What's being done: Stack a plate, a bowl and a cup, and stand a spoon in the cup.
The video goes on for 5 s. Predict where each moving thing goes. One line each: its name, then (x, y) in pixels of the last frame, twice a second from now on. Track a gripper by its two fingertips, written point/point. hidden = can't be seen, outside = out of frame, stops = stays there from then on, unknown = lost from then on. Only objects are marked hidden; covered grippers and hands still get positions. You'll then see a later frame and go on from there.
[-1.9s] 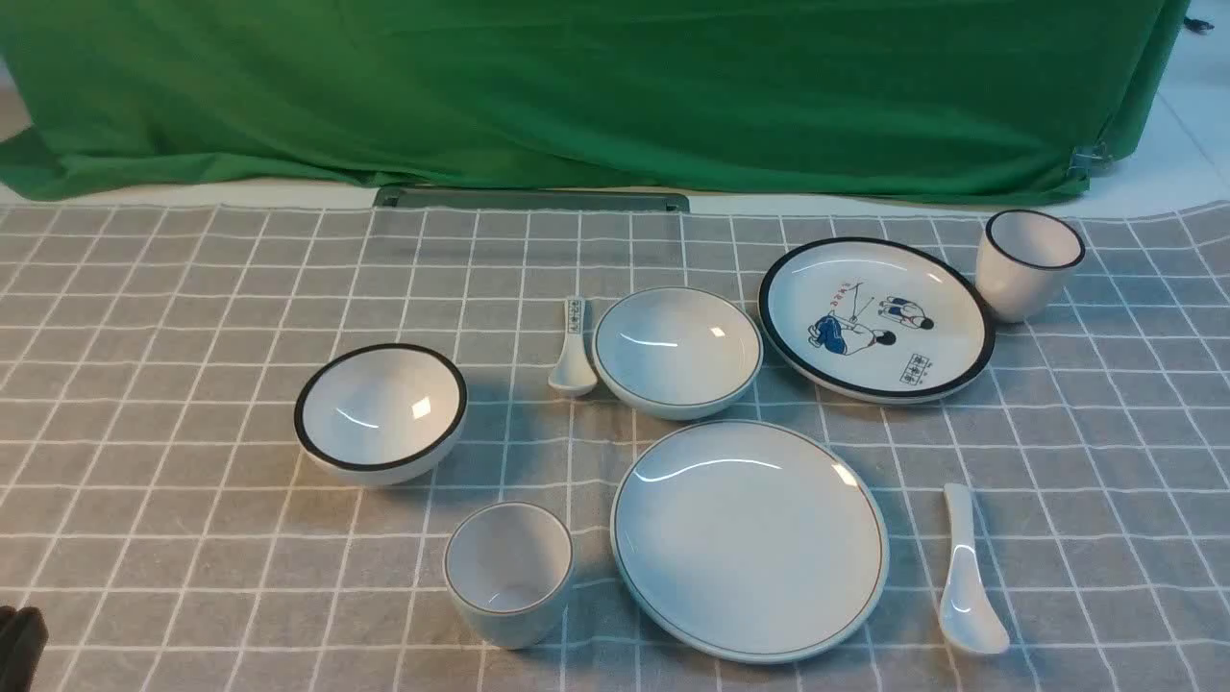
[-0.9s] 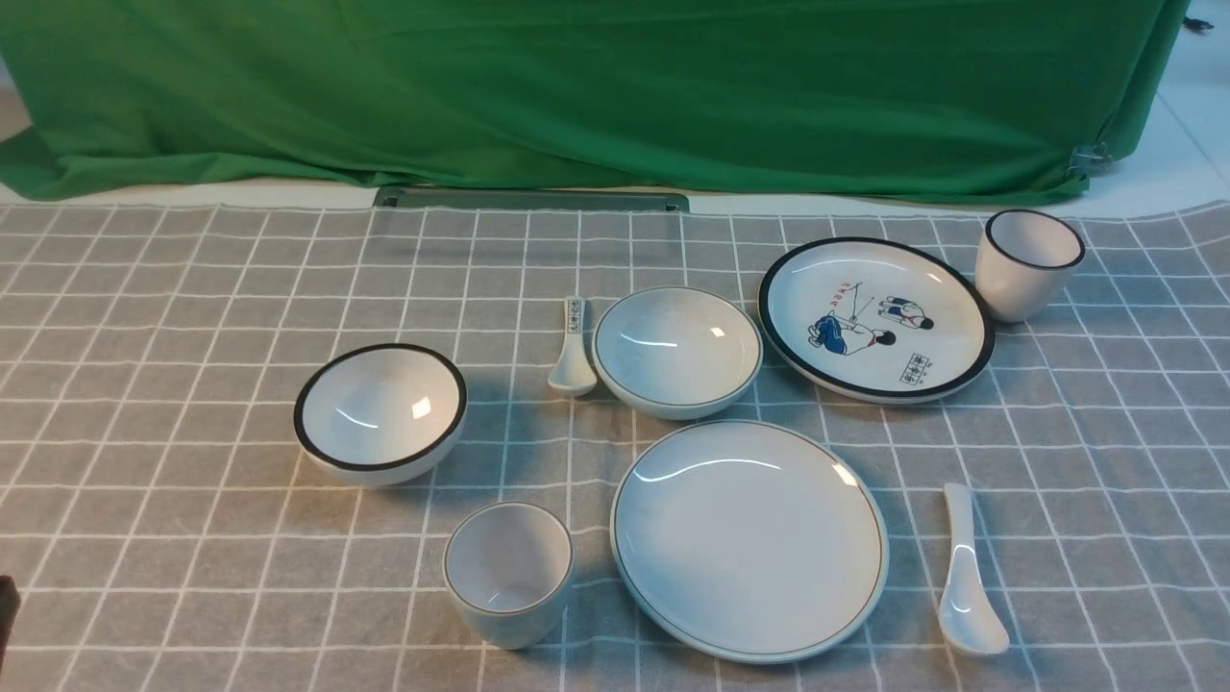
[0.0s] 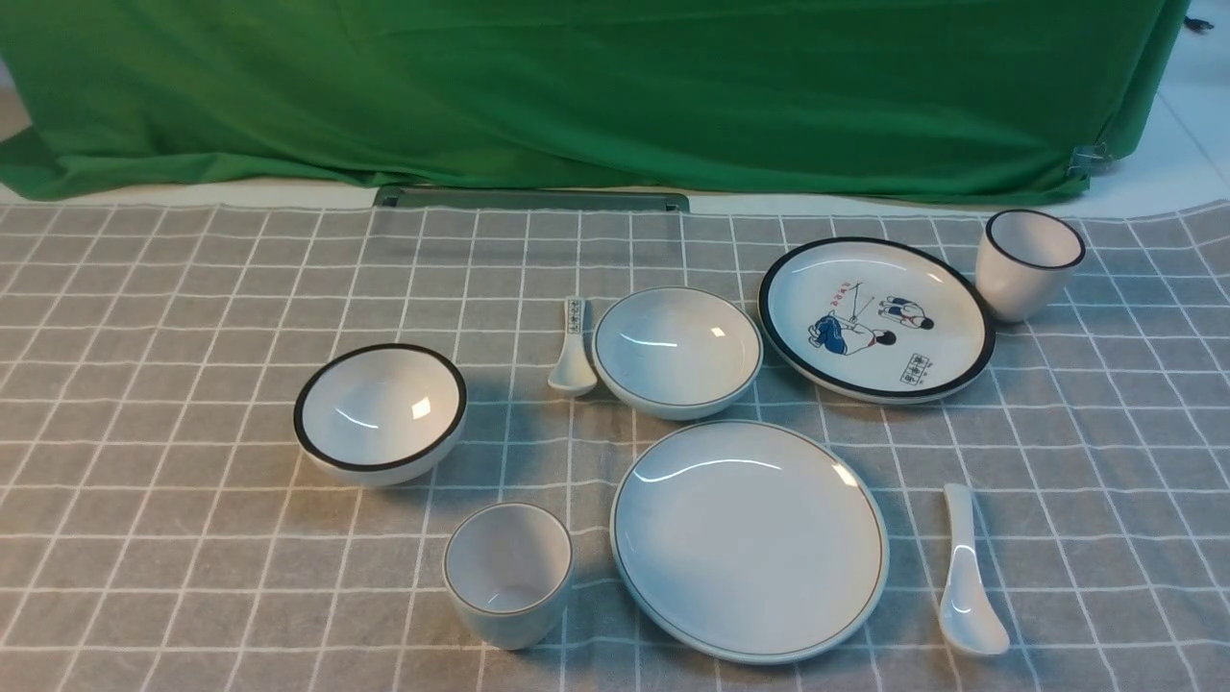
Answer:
white bowl with thin rim: (676, 354) (676, 354) (676, 354) (676, 354) (680, 353) (721, 337) (751, 370) (757, 442) (763, 513) stops
white cup with thin rim: (507, 575) (507, 575) (507, 575) (507, 575) (507, 575) (507, 575) (507, 575) (507, 575) (507, 575) (512, 565) (564, 515)
robot's left gripper: outside outside (382, 313)/(382, 313) (558, 264)/(573, 267) (590, 336)/(646, 344) (614, 250)/(617, 251) (673, 451)/(676, 452) (670, 452)/(707, 466) (428, 333)/(444, 338) (436, 515)/(491, 528) (499, 450)/(504, 452)

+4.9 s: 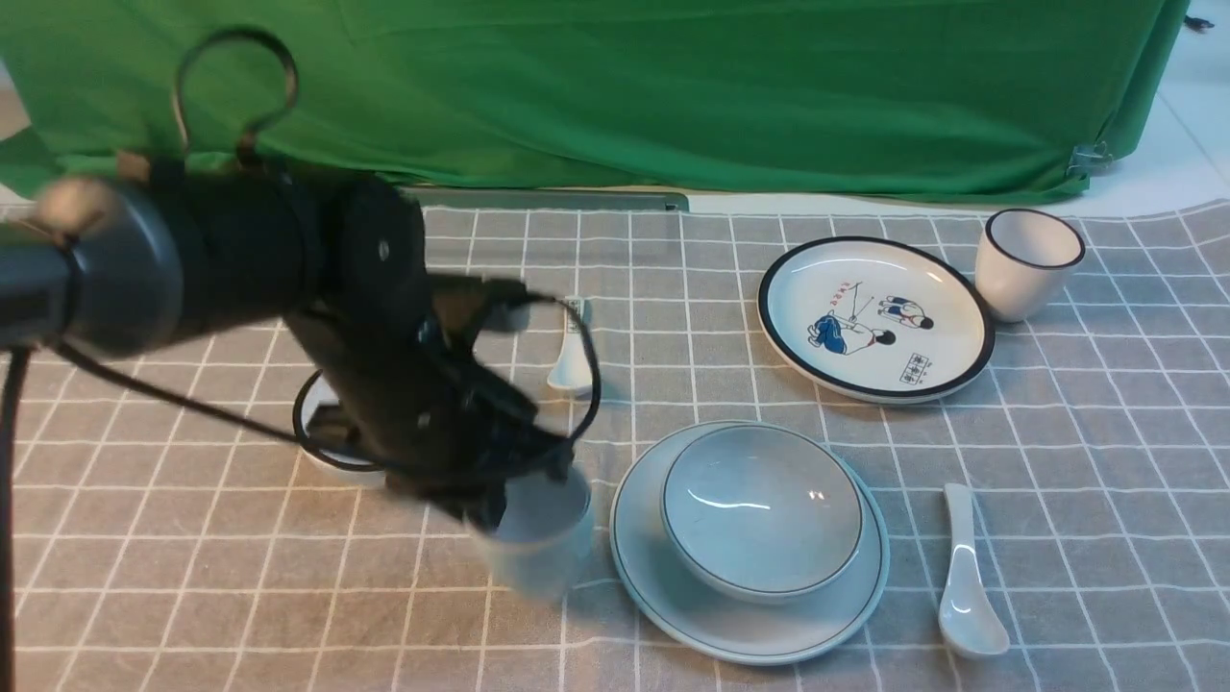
white cup with thin rim: (532, 525) (692, 477) (755, 471) (756, 482) stops
plain white ceramic spoon: (969, 575) (969, 575) (969, 575) (969, 575) (969, 575) (999, 486) (850, 357) (782, 374) (748, 419) stops
robot's left gripper: (480, 502)/(487, 504) (690, 384)/(695, 386) (704, 436)/(719, 442) (679, 353)/(713, 367) (523, 249)/(524, 250) (357, 455)/(358, 456) (355, 456)/(357, 457) (364, 437)/(366, 438) (364, 437)/(366, 438) (361, 443)/(363, 443) (345, 465)/(347, 465)
robot's right gripper: outside outside outside (1105, 520)/(1119, 519) (926, 526)/(992, 516) (945, 502)/(966, 496) (805, 222)/(832, 211) (759, 316)/(785, 305) (725, 381)/(762, 364) (749, 422)/(794, 393) (1189, 429)/(1193, 427)

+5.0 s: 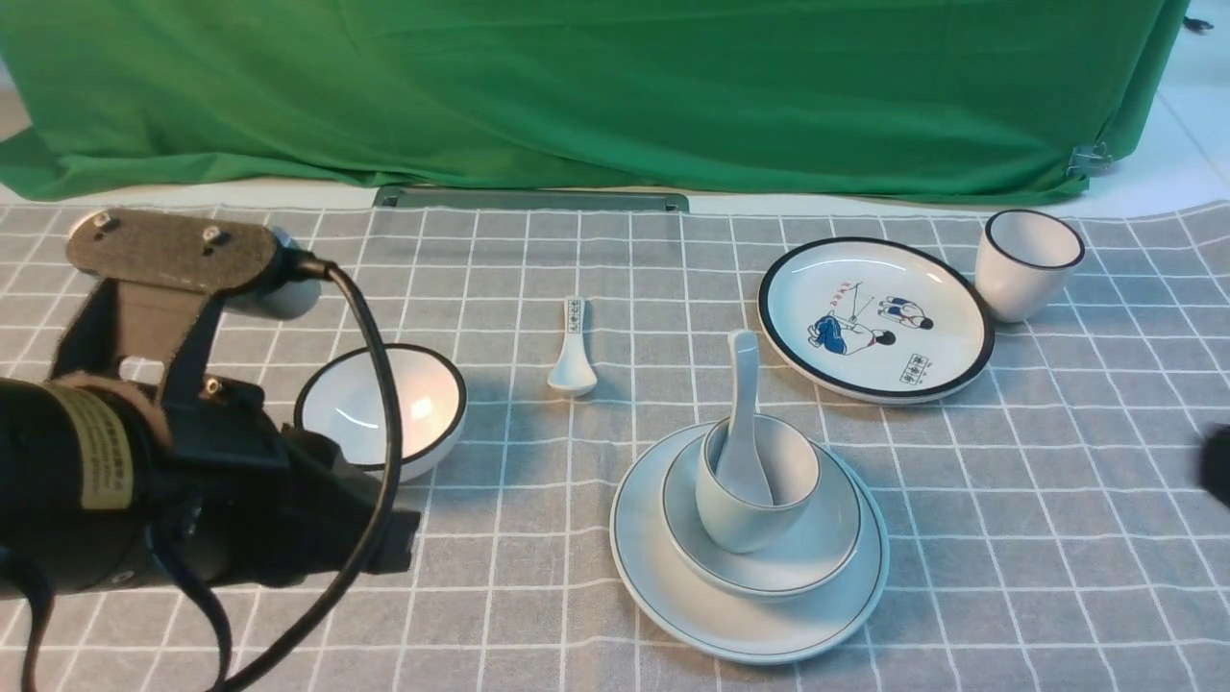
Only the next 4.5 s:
robot's left gripper: (345, 465)/(347, 465) (252, 481)/(254, 482) outside outside (47, 602)/(51, 602) (34, 629)/(38, 630) stops
robot's right gripper: (1189, 429)/(1193, 427) outside outside outside outside outside outside outside outside outside

